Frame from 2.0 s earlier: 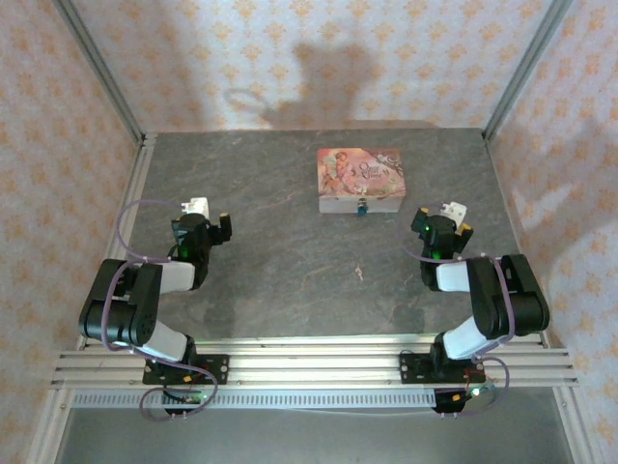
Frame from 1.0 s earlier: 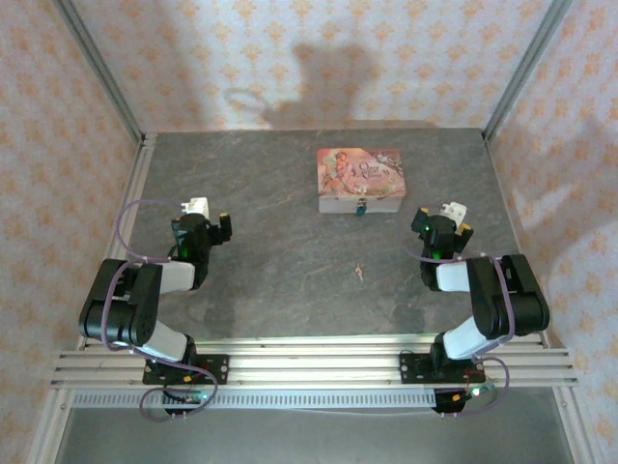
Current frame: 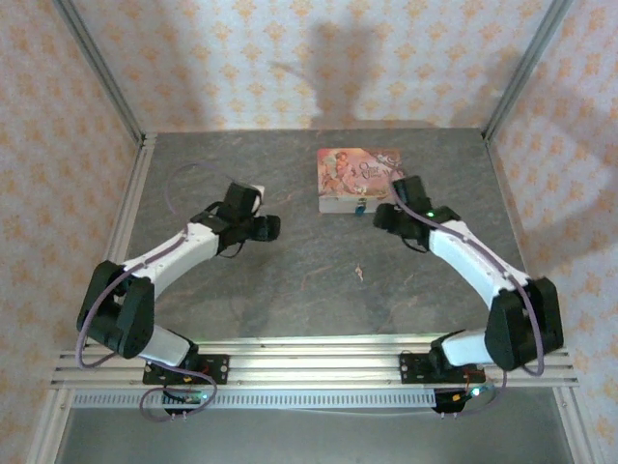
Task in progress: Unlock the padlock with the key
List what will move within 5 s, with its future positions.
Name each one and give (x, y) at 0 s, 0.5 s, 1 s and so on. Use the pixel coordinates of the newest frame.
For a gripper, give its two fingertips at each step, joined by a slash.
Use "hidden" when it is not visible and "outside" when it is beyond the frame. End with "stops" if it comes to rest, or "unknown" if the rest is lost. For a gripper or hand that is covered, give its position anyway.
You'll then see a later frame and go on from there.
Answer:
small metal keys on a ring: (359, 273) (359, 273) (359, 273) (359, 273) (359, 273) (359, 273) (359, 276) (358, 276) (356, 276) (352, 273) (341, 262)
robot's left gripper: (250, 222)/(273, 224) (274, 237)/(298, 240) (275, 238)/(300, 242) (275, 240)/(300, 243) (276, 242)/(301, 245) (275, 242)/(300, 245) (274, 242)/(300, 245) (274, 241)/(299, 245) (272, 239)/(298, 243) (265, 239)/(292, 243) (251, 238)/(279, 240)
robot's right gripper: (383, 216)/(401, 221) (352, 250)/(362, 250) (355, 261)/(363, 260) (351, 265)/(362, 264) (353, 270)/(364, 268) (355, 273)/(364, 271) (356, 273)/(361, 272) (358, 272)/(359, 272) (357, 272)/(357, 272) (354, 272)/(354, 272) (348, 263)/(348, 263)

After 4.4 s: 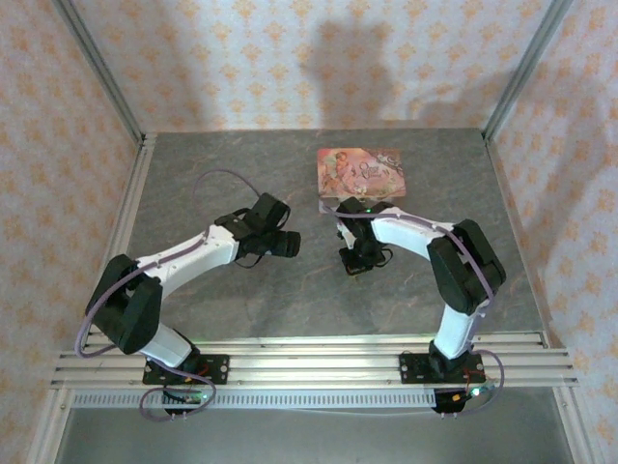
small metal keys on a ring: (354, 276) (344, 265) (332, 255) (321, 246) (309, 237) (307, 235) (306, 234) (303, 229) stops
robot's left gripper: (266, 240)/(293, 244) (254, 238)/(283, 241) (252, 227)/(273, 225) (285, 210)/(293, 209) (306, 218)/(310, 218) (309, 219)/(309, 219) (306, 218)/(306, 218) (300, 215)/(300, 215) (304, 210)/(304, 210) (306, 217)/(306, 217) (309, 217)/(309, 217)
robot's right gripper: (355, 272)/(355, 272) (350, 267)/(350, 267) (328, 246)/(329, 246) (311, 232)/(311, 232) (309, 233)/(309, 233) (309, 233)/(309, 233) (307, 232)/(307, 232) (309, 232)/(318, 227) (307, 239)/(313, 233) (309, 226)/(313, 222) (307, 231)/(310, 227)

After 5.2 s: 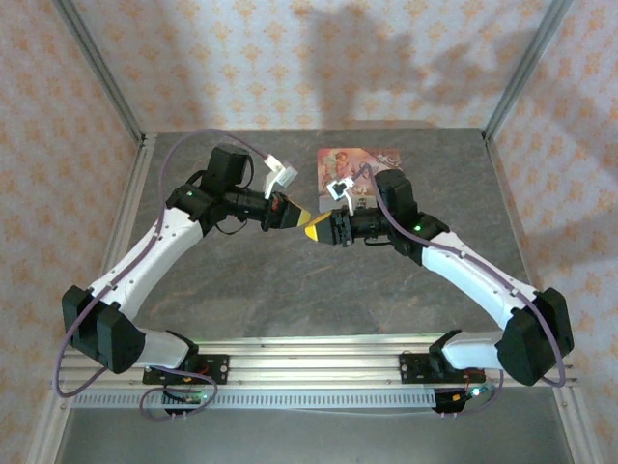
small metal keys on a ring: (305, 226) (304, 226) (308, 214) (311, 205) (311, 204) (311, 204) (311, 206) (312, 210) (311, 220) (313, 223) (315, 225)
robot's left gripper: (309, 217)/(309, 217) (310, 214)/(312, 216) (285, 202)/(293, 205) (302, 203)/(305, 204) (307, 205)/(309, 206) (307, 201)/(308, 201) (310, 202)/(310, 202) (312, 205)/(312, 205) (310, 213)/(310, 213) (314, 220)/(314, 220) (315, 220)/(315, 220)
robot's right gripper: (307, 231)/(308, 229) (307, 230)/(307, 230) (311, 217)/(311, 217) (311, 207)/(311, 207) (311, 207)/(311, 207) (311, 209)/(311, 209) (312, 209)/(312, 209) (313, 215)/(316, 214) (326, 198)/(329, 198) (316, 213)/(318, 214) (317, 217)/(318, 217)

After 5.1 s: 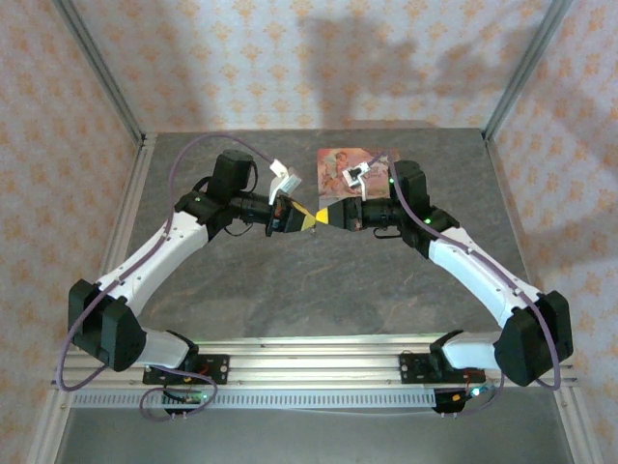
small metal keys on a ring: (315, 225) (316, 223) (317, 221) (320, 219) (325, 215) stops
robot's left gripper: (315, 220)/(315, 221) (315, 220)/(316, 220) (315, 215)/(317, 217) (311, 211)/(317, 217) (292, 205)/(303, 208) (308, 204)/(315, 204) (315, 206)/(320, 206) (320, 208)/(324, 207) stops
robot's right gripper: (317, 217)/(318, 217) (319, 216)/(319, 216) (321, 214)/(321, 214) (324, 213)/(324, 213) (333, 207)/(333, 207) (331, 201)/(331, 201) stops

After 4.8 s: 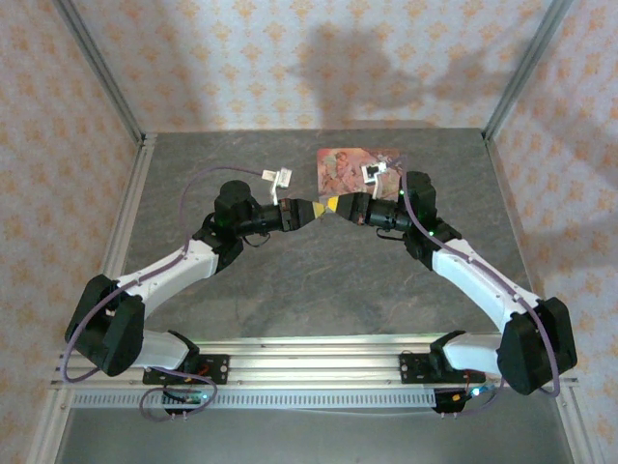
small metal keys on a ring: (323, 211) (324, 212) (326, 211) (326, 211) (324, 215) (314, 224) (313, 230) (311, 232) (309, 234) (301, 245) (296, 261)
pink illustrated box: (361, 180) (361, 180) (361, 180) (361, 180) (361, 180) (361, 180) (361, 180) (361, 179) (361, 177) (340, 188) (329, 205)
robot's left gripper: (322, 208)/(324, 208) (321, 210)/(323, 210) (324, 210)/(325, 210) (324, 211)/(324, 211) (320, 216)/(320, 216) (311, 223)/(311, 223) (308, 231)/(308, 231) (306, 232)/(306, 232) (306, 234)/(307, 234) (297, 245)/(297, 245) (291, 266)/(291, 266)
robot's right gripper: (329, 203)/(329, 203) (330, 203)/(330, 203) (330, 203)/(330, 203) (331, 203)/(331, 203) (340, 201)/(349, 204) (354, 217)/(376, 220) (353, 220)/(372, 221) (352, 209)/(368, 210) (358, 208)/(363, 208) (334, 220)/(337, 219) (326, 241)/(329, 241)

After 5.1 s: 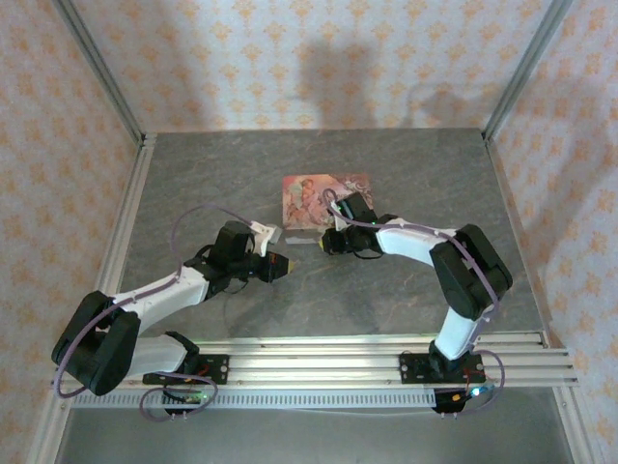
small metal keys on a ring: (295, 264) (300, 261) (305, 257) (307, 253) (307, 248) (308, 244) (309, 239) stops
small blue padlock: (321, 243) (320, 243) (319, 243) (317, 239) (315, 231) stops
robot's left gripper: (291, 264)/(292, 264) (296, 261)/(296, 261) (304, 257)/(304, 257) (302, 253)/(302, 253) (303, 251)/(303, 251) (303, 244)/(303, 244) (305, 241)/(305, 241) stops
robot's right gripper: (326, 244)/(328, 244) (324, 247)/(327, 247) (323, 247)/(326, 247) (321, 238)/(323, 239) (317, 231)/(319, 232) stops

